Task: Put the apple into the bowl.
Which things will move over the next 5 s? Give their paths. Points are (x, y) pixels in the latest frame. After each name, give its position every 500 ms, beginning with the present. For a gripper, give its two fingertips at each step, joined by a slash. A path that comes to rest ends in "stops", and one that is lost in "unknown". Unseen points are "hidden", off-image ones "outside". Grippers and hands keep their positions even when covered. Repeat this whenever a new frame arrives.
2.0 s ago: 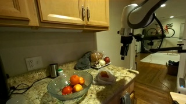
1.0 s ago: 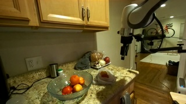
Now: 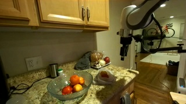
gripper: (125, 56)/(122, 60) (121, 56)/(119, 60) (115, 58)/(114, 62) (113, 60)/(113, 64) (111, 61)/(112, 64) (111, 62)/(111, 65) (109, 66)/(110, 69) (106, 70)/(107, 73) (104, 72)/(105, 76) stops

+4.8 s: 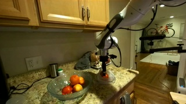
red apple: (105, 76) (105, 76) (105, 76) (105, 76) (104, 76) (104, 75) (103, 74) (100, 71) (95, 68) (90, 67) (86, 69)
gripper: (104, 73)/(105, 76) (105, 74)/(105, 77) (105, 74)/(105, 77) (104, 75)/(105, 77) (105, 75)/(105, 77) (105, 75)/(105, 77) (103, 73)/(103, 74) (100, 69)/(100, 70) (95, 65)/(95, 66) (90, 65)/(90, 66) (85, 67)/(86, 68)

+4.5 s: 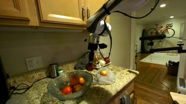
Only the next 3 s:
red apple: (90, 67) (85, 69) (84, 71) (82, 73) (81, 74) (82, 78) (84, 84)
gripper: (90, 65)/(90, 66) (84, 67)/(85, 68) (83, 68)/(84, 70) (82, 70)/(83, 72) (80, 71)/(81, 73) (80, 69)/(82, 72) (80, 68)/(82, 71)

